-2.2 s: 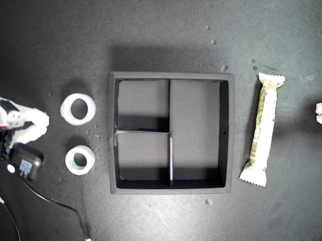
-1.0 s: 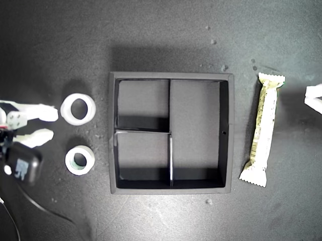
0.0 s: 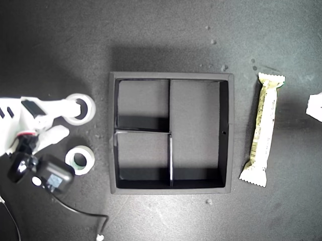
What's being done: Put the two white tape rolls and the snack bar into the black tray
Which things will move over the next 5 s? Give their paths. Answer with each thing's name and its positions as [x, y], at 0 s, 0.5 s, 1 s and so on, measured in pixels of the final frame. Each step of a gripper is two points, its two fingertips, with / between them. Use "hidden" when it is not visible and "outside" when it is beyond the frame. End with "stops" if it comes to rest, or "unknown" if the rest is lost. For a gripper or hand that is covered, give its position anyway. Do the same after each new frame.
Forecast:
larger white tape roll: [78, 109] [77, 104] [74, 101] [74, 112] [79, 125] [91, 120] [94, 117] [94, 118] [95, 118] [96, 118] [101, 118]
robot's left gripper: [69, 128]/[74, 116] [74, 119]/[78, 108] [72, 113]/[72, 112] [73, 133]/[74, 131] [78, 137]/[78, 136] [90, 132]/[91, 130] [91, 130]/[92, 128] [91, 130]/[92, 129] [93, 130]/[93, 129] [93, 130]/[94, 129] [99, 129]/[100, 128]
robot's right gripper: [308, 111]/[308, 110] [308, 115]/[308, 114] [307, 102]/[307, 101] outside [311, 122]/[311, 121] [277, 157]/[276, 137] [270, 146]/[270, 132] [273, 133]/[274, 122] [275, 130]/[275, 117] [277, 147]/[257, 129] [273, 140]/[255, 124]

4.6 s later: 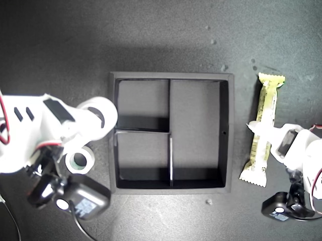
larger white tape roll: [97, 118] [102, 118] [104, 118] [115, 115] [132, 111] [136, 111] [140, 111] stops
yellow wrapped snack bar: [264, 130] [266, 131] [266, 144] [239, 168] [201, 170] [196, 157] [191, 143] [190, 140] stops
robot's left gripper: [93, 130]/[94, 129] [100, 129]/[101, 128] [100, 129]/[101, 128] [106, 126]/[107, 125] [135, 119]/[135, 117] [130, 119]/[132, 116] [119, 124]/[127, 112] [77, 177]/[84, 165] [68, 181]/[73, 170] [76, 183]/[81, 173] [76, 177]/[79, 169]
robot's right gripper: [281, 149]/[261, 132] [269, 137]/[253, 123] [270, 141]/[267, 138] [233, 173]/[231, 171] [191, 180]/[189, 178] [190, 178]/[186, 175] [224, 187]/[200, 173] [294, 154]/[294, 153] outside [321, 125]/[321, 125] [317, 131]/[317, 130]

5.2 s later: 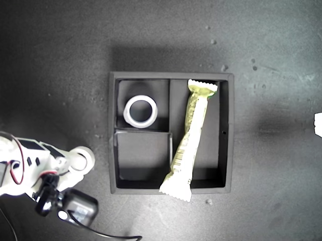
smaller white tape roll: [80, 161] [75, 156] [99, 161] [141, 173] [147, 160] [144, 161] [141, 167] [141, 168] [144, 156] [145, 153] [145, 153]
robot's left gripper: [79, 171]/[80, 168] [72, 166]/[72, 165] [102, 177]/[103, 175] [135, 185]/[136, 184] [135, 182]/[141, 173] [130, 186]/[138, 174] [129, 189]/[137, 177] [129, 188]/[134, 181] [129, 188]/[137, 177] [64, 159]/[64, 158] [38, 133]/[38, 133]
robot's right gripper: [316, 132]/[316, 131] [310, 135]/[310, 134] [301, 137]/[301, 137] [297, 138]/[297, 138] [297, 139]/[297, 138] [297, 139]/[297, 138] [297, 138]/[297, 138] [297, 138]/[297, 138] [297, 138]/[297, 138] [305, 136]/[305, 136] [311, 125]/[311, 124]

